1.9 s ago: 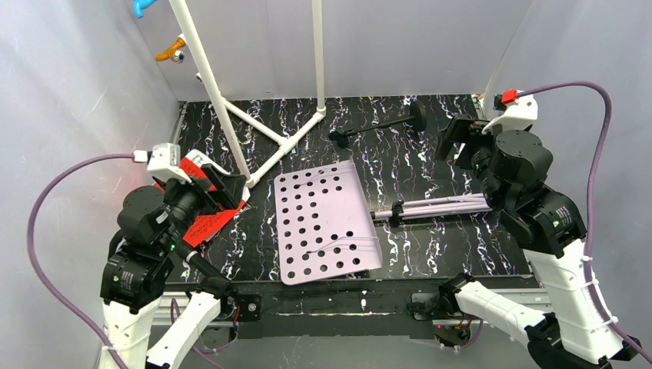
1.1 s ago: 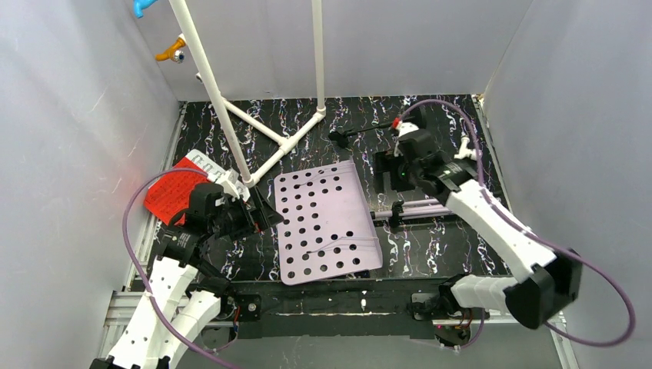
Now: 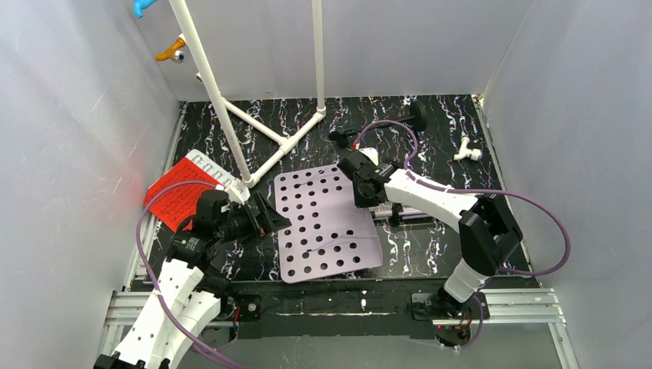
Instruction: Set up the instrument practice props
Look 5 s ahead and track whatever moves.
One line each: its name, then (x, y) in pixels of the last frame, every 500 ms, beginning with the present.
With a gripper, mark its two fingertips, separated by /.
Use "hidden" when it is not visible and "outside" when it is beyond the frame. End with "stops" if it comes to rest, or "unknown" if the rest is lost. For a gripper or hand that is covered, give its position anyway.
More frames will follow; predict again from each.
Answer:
lilac perforated music stand: (346, 219) (342, 216) (359, 170) (356, 144) (352, 119) (349, 98) (354, 89) (357, 88) (369, 108) (374, 119) (361, 116)
robot's left gripper: (270, 235)/(290, 222) (264, 235)/(285, 223) (244, 214)/(266, 207) (264, 194)/(277, 196) (341, 204)/(365, 215) (349, 177)/(380, 184) (353, 162)/(377, 165) (360, 156)/(372, 159) (361, 161)/(365, 164) (355, 167)/(359, 170) (354, 168)/(358, 171)
robot's right gripper: (365, 204)/(367, 204) (365, 202)/(365, 202) (392, 170)/(392, 170) (368, 135)/(368, 135) (366, 110)/(366, 110) (370, 106)/(370, 106) (375, 108)/(375, 108) (380, 108)/(380, 108) (391, 137)/(391, 137) (392, 143)/(393, 151) (406, 167)/(427, 166)

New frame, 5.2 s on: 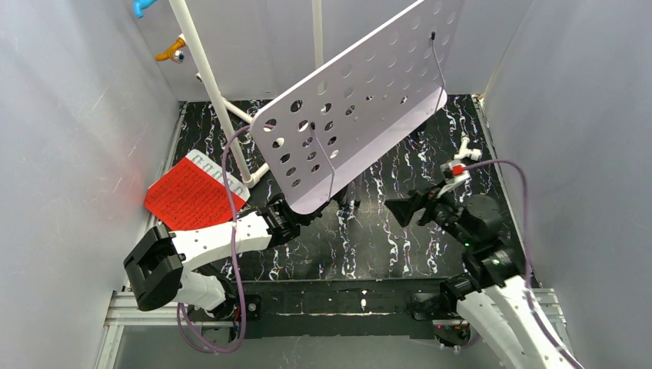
lilac perforated music stand: (351, 112) (347, 106) (339, 100) (335, 101) (337, 101) (349, 97) (353, 98) (352, 98) (344, 95) (352, 89) (345, 90)
robot's left gripper: (348, 168)/(352, 171) (345, 170)/(349, 173) (342, 172)/(346, 174) (341, 172)/(345, 174) (338, 189)/(350, 195) (345, 181)/(347, 182) (316, 197)/(319, 199) (317, 206)/(320, 208) (309, 194)/(326, 204) (331, 186)/(346, 194) (342, 189)/(345, 191)
robot's right gripper: (386, 199)/(408, 190) (347, 196)/(364, 183) (351, 179)/(364, 172) (348, 170)/(350, 169) (348, 171)/(352, 170) (351, 171)/(354, 170) (355, 183)/(358, 181) (359, 189)/(362, 186) (369, 184)/(372, 182) (369, 185)/(372, 183) (362, 188)/(373, 182)

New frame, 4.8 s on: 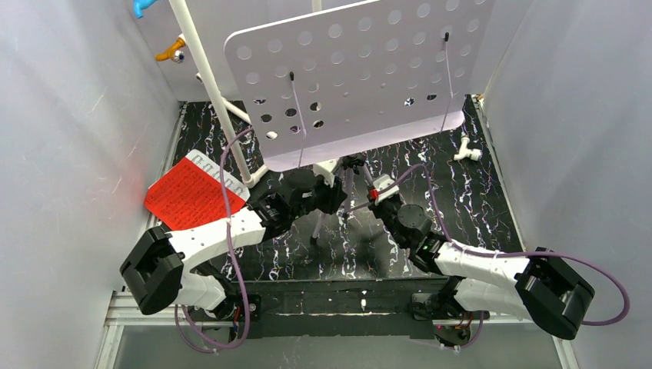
lilac perforated music stand: (352, 88) (337, 92) (328, 89) (355, 84) (369, 79) (370, 77) (366, 77) (363, 77) (365, 77) (362, 77) (357, 75)
robot's left gripper: (339, 189)/(345, 192) (342, 189)/(345, 191) (340, 190)/(342, 192) (320, 197)/(322, 199) (329, 204)/(332, 207) (335, 199)/(338, 202) (335, 201)/(338, 203) (334, 202)/(337, 205) (332, 207)/(338, 212) (343, 198)/(352, 204) (346, 192)/(348, 193)
robot's right gripper: (369, 184)/(372, 182) (358, 187)/(373, 179) (362, 166)/(366, 165) (359, 179)/(361, 177) (378, 191)/(381, 188) (386, 186)/(392, 183) (385, 192)/(412, 181) (370, 175)/(388, 164) (371, 175)/(373, 173) (373, 175)/(375, 173) (373, 168)/(375, 166)

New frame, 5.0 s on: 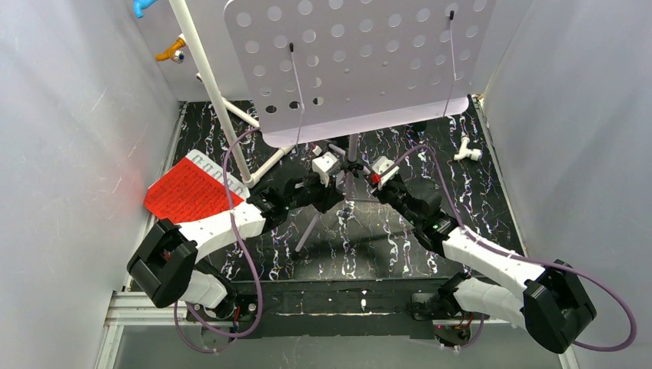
robot's right gripper: (367, 173)/(369, 171) (364, 184)/(390, 173) (352, 177)/(372, 173) (354, 165)/(368, 166) (358, 162)/(363, 163) (362, 166)/(362, 166) (362, 171)/(375, 184) (357, 192)/(378, 170) (353, 175)/(367, 155) (349, 171)/(362, 154) (351, 162)/(358, 156)

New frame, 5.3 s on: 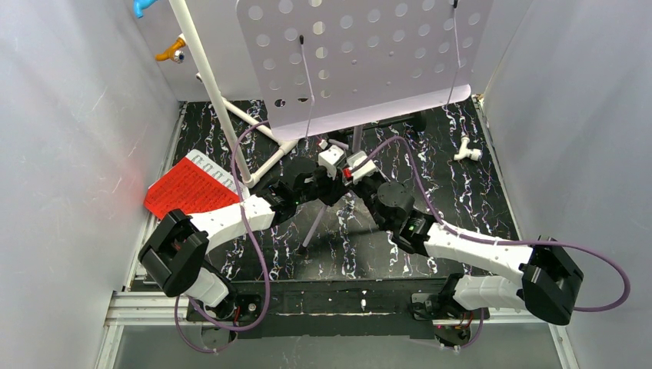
robot's right gripper: (354, 161)/(360, 158) (363, 162)/(366, 163) (365, 166)/(378, 170) (365, 168)/(366, 169) (357, 181)/(357, 181) (360, 154)/(373, 165) (362, 159)/(365, 160) (362, 162)/(361, 164) (367, 168)/(382, 181) (345, 169)/(365, 158) (353, 165)/(366, 158)

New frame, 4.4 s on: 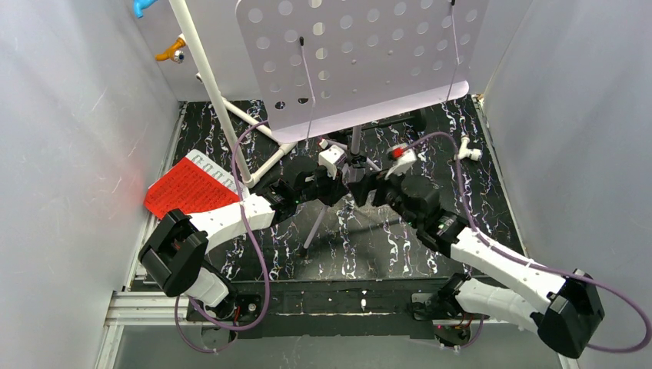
robot's right gripper: (349, 182)/(372, 176) (350, 167)/(369, 156) (358, 161)/(360, 160) (366, 161)/(366, 161) (365, 166)/(365, 166) (371, 169)/(369, 184) (357, 161)/(379, 161) (352, 174)/(371, 164) (356, 171)/(364, 166) (370, 163)/(370, 163) (364, 163)/(383, 157)

